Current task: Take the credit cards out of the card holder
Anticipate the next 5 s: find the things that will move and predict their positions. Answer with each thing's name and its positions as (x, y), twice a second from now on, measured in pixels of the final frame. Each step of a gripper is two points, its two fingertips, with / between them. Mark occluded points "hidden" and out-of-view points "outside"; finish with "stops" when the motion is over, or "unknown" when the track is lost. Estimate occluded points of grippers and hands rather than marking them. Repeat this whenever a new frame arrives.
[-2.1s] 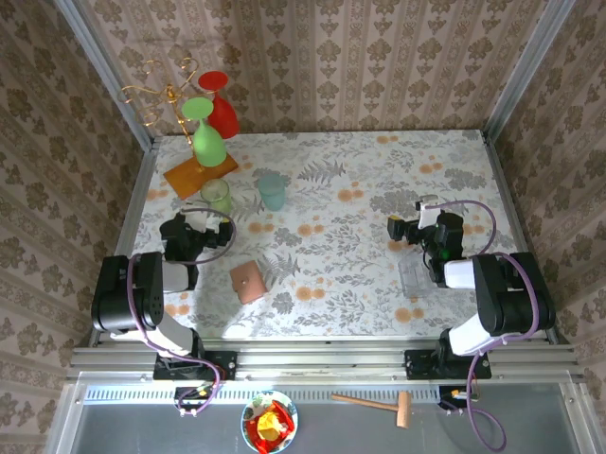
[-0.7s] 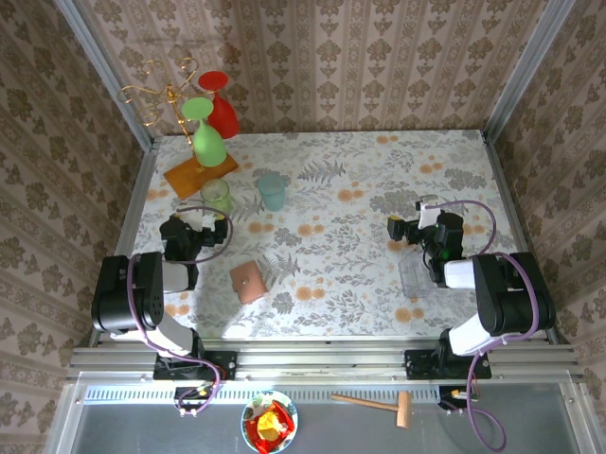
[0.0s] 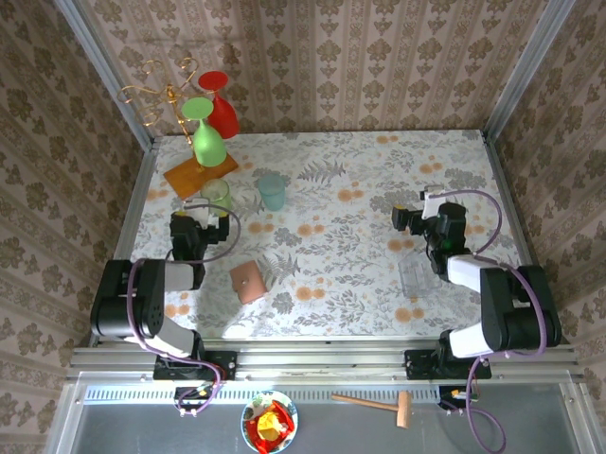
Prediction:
clear acrylic card stand: (419, 273) (419, 273) (419, 273) (419, 273) (415, 269) (396, 257) (362, 246) (337, 245) (331, 247) stops
robot's left gripper: (188, 211)/(221, 213) (178, 200)/(213, 200) (182, 200)/(218, 196) (188, 209)/(223, 210) (186, 213)/(221, 213) stops
robot's right gripper: (399, 206)/(430, 202) (407, 205)/(436, 209) (409, 235)/(430, 242) (403, 253)/(426, 259) (396, 253)/(420, 259) (371, 241)/(394, 242) (332, 230)/(353, 225) (307, 248)/(325, 236) (306, 247)/(324, 236) (349, 237)/(361, 237) (356, 239)/(365, 241)

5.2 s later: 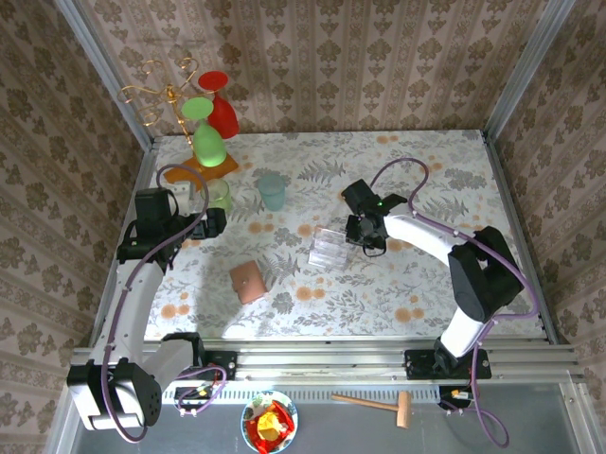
clear acrylic card stand: (329, 249) (329, 249) (329, 249) (329, 250) (330, 242) (334, 220) stops
robot's left gripper: (186, 216)/(220, 214) (186, 217)/(220, 215) (186, 217)/(220, 215) (186, 217)/(220, 215) (186, 217)/(220, 215) (186, 217)/(220, 215) (186, 217)/(219, 215) (186, 217)/(219, 215) (195, 221)/(229, 221) (214, 267)/(245, 260) (223, 267)/(255, 262)
robot's right gripper: (354, 239)/(362, 241) (351, 238)/(359, 241) (347, 237)/(354, 239) (347, 241)/(350, 242) (349, 236)/(350, 236) (352, 208)/(353, 208) (350, 202)/(351, 202) (349, 203)/(353, 203) (348, 196)/(354, 196) (346, 220)/(355, 220) (346, 227)/(356, 227)

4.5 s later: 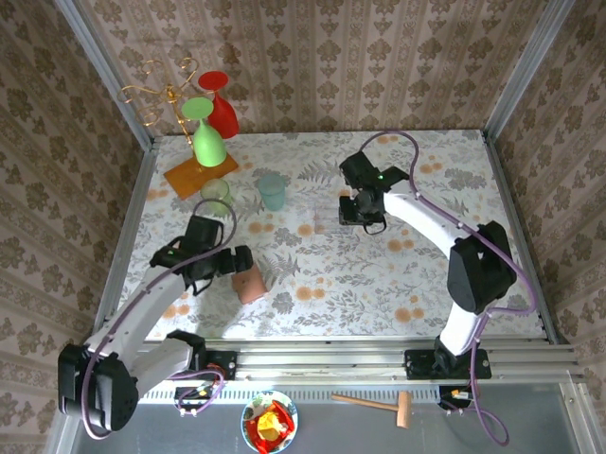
pink leather card holder: (248, 282) (248, 282) (248, 282) (264, 290) (280, 297) (289, 297) (302, 295) (316, 294) (326, 294) (323, 291) (318, 280)
robot's left gripper: (214, 266)/(245, 259) (223, 267)/(254, 263) (239, 263)/(268, 262) (244, 282)/(274, 281) (261, 301)/(291, 302) (271, 303)/(303, 306) (285, 300)/(317, 302) (303, 302)/(333, 303) (298, 291)/(327, 290) (275, 280)/(300, 273) (269, 276)/(294, 269)
robot's right gripper: (346, 220)/(355, 220) (346, 227)/(356, 227) (348, 228)/(357, 228) (350, 234)/(360, 234) (354, 242)/(365, 242) (356, 244)/(367, 245) (359, 245)/(369, 246) (363, 252)/(374, 253) (355, 290)/(364, 292) (337, 310)/(340, 310) (325, 287)/(327, 288)

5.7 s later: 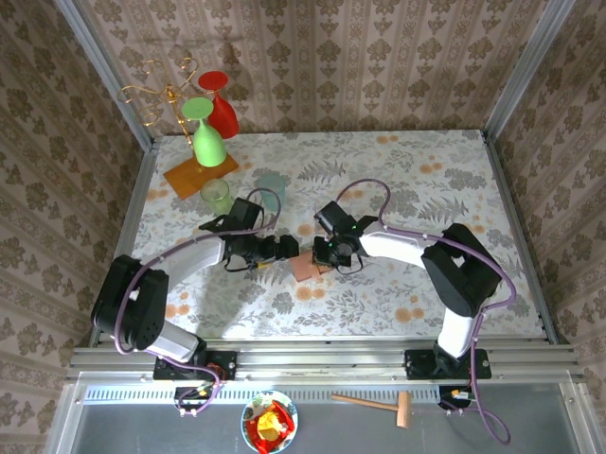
robot's left gripper: (273, 261)/(297, 254) (286, 249)/(308, 244) (294, 256)/(315, 251) (304, 275)/(324, 272) (294, 262)/(309, 256) (287, 258)/(297, 250) (278, 260)/(287, 251) (274, 259)/(283, 251) (271, 261)/(280, 252) stops
robot's right gripper: (316, 261)/(319, 261) (330, 279)/(333, 280) (328, 274)/(331, 274) (334, 266)/(337, 268) (331, 265)/(340, 266) (327, 271)/(334, 263) (324, 275)/(326, 261) (322, 276)/(323, 259) (321, 275)/(321, 258) (320, 275)/(320, 261) (319, 271)/(319, 266)

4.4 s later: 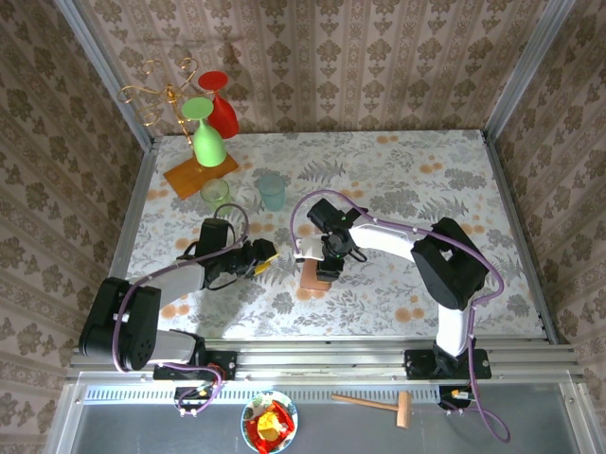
robot's left gripper: (270, 262)/(278, 252) (270, 262)/(279, 252) (273, 258)/(282, 248) (279, 259)/(288, 249) (270, 250)/(280, 239) (265, 249)/(274, 239) (266, 250)/(274, 240) (266, 249)/(274, 238) stops
robot's right gripper: (321, 276)/(321, 260) (319, 272)/(319, 266) (315, 273)/(315, 271) (314, 269)/(318, 258) (314, 258)/(332, 255) (307, 268)/(329, 267) (318, 272)/(333, 271) (330, 273)/(336, 273) (333, 264)/(334, 264) (327, 257)/(328, 257) (314, 257)/(315, 257)

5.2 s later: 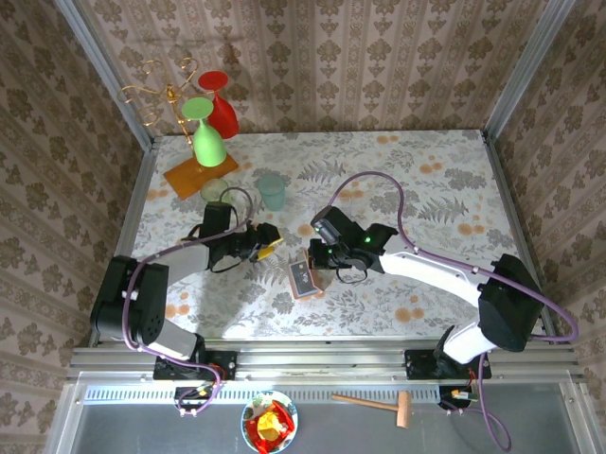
pink leather card holder: (308, 277) (315, 278) (326, 279) stops
robot's left gripper: (274, 247)/(283, 237) (301, 252)/(311, 243) (311, 250)/(321, 242) (322, 251)/(331, 244) (338, 262)/(347, 254) (339, 262)/(348, 255) (336, 259)/(346, 251) (309, 259)/(322, 253) (297, 277)/(313, 273) (297, 280)/(311, 276) (296, 281)/(308, 278)
robot's right gripper: (312, 258)/(313, 258) (334, 262)/(335, 262) (366, 275)/(367, 275) (362, 276)/(363, 276) (359, 269)/(367, 269) (356, 262)/(359, 263) (339, 276)/(340, 276) (344, 282)/(345, 282) (336, 271)/(338, 272) (338, 277)/(339, 277) (339, 277)/(339, 277)

